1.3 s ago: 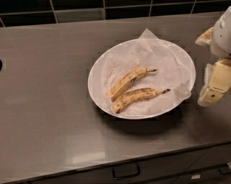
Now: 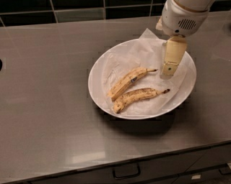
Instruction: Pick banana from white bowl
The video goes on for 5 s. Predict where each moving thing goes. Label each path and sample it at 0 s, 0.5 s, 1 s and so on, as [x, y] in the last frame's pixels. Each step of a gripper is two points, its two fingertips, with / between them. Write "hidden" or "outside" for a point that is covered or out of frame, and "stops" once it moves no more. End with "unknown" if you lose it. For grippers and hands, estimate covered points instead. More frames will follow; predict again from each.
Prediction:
robot gripper: [157, 28]/[165, 78] [149, 35]/[157, 78] [140, 42]/[149, 79] [138, 45]/[147, 79] [136, 49]/[145, 79] [134, 55]/[143, 82] [131, 62]/[141, 85] [129, 65]/[141, 88] [128, 68]/[141, 89] [127, 70]/[140, 89] [127, 72]/[139, 91]

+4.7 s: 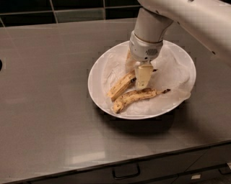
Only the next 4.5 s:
banana with blue sticker: [129, 80] [129, 81] [130, 83] [131, 84] [130, 86] [131, 86] [134, 86] [140, 79] [146, 73] [147, 66]
brown-spotted banana: [136, 97] [137, 96] [138, 92] [138, 91] [137, 94] [138, 97] [139, 97] stops
robot gripper: [127, 70]/[140, 89] [128, 73]/[139, 90] [129, 76]/[138, 88] [129, 77]/[137, 87] [130, 78]/[137, 87] [131, 78]/[137, 87] [135, 77]/[140, 86] [140, 68]/[145, 79] [144, 59]/[150, 72] [145, 51]/[151, 66]

